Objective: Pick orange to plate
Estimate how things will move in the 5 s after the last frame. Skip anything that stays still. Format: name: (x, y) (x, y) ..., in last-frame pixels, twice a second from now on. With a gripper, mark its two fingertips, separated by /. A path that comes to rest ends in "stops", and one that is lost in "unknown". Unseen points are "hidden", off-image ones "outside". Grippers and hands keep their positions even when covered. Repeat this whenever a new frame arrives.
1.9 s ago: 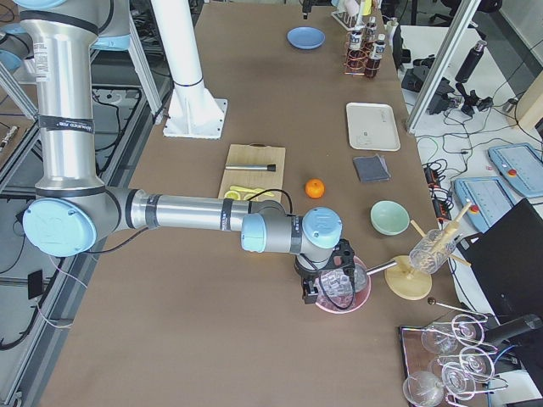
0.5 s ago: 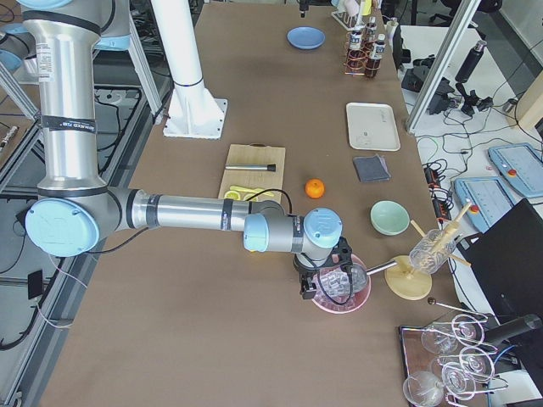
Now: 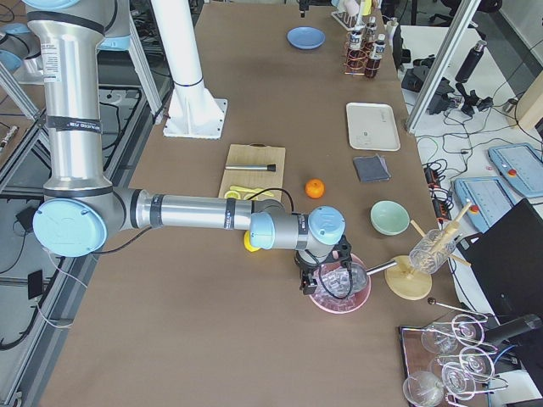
blue plate: (305, 37) (305, 37) (305, 37) (305, 37) (308, 42) (312, 48) (315, 55) (311, 79) (301, 102) (291, 116) (289, 117)
orange: (315, 188) (315, 188) (315, 188) (315, 188) hidden hidden hidden (315, 188) (315, 188) (315, 188) (314, 171)
left gripper: (302, 17)/(303, 14) (305, 22)/(306, 19) (308, 26)/(308, 23) (308, 32)/(308, 28) (309, 36)/(309, 33) (312, 40)/(312, 37) (316, 44)/(316, 42) (311, 67)/(311, 65) (301, 89)/(301, 88) (291, 103)/(291, 101) (293, 98)/(293, 95)
right gripper: (307, 294)/(307, 280) (310, 285)/(309, 271) (313, 275)/(312, 261) (313, 263)/(312, 250) (315, 251)/(314, 239) (318, 240)/(318, 228) (322, 229)/(321, 217) (324, 207)/(323, 196) (322, 196)/(321, 185) (317, 198)/(316, 186) (315, 179)/(315, 168)

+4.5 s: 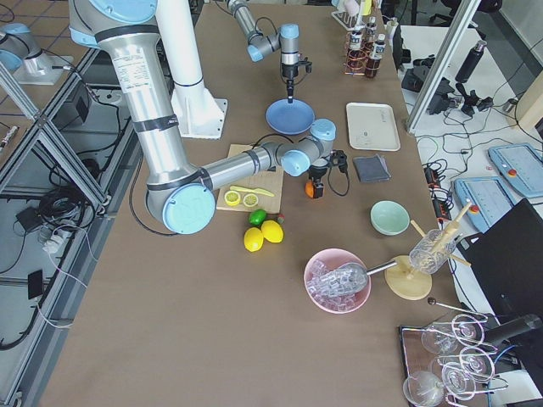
orange: (315, 188) (314, 170) (314, 152) (311, 137) (301, 130) (292, 124) (285, 119) stops
left gripper: (290, 103)/(290, 102) (293, 98)/(293, 95) (295, 92)/(295, 88) (297, 86)/(297, 82) (298, 81)/(298, 77) (299, 77)/(299, 72) (301, 68)/(301, 64) (306, 51)/(306, 47) (309, 36)/(309, 32) (308, 26)/(308, 22) (308, 16)/(308, 12)
right gripper: (316, 198)/(316, 186) (315, 179)/(315, 167) (313, 160)/(314, 149) (310, 144)/(310, 134) (299, 138)/(301, 127) (289, 131)/(291, 121) (285, 132)/(287, 122) (299, 154)/(299, 144) (309, 183)/(308, 173) (310, 223)/(310, 212) (312, 264)/(311, 251)

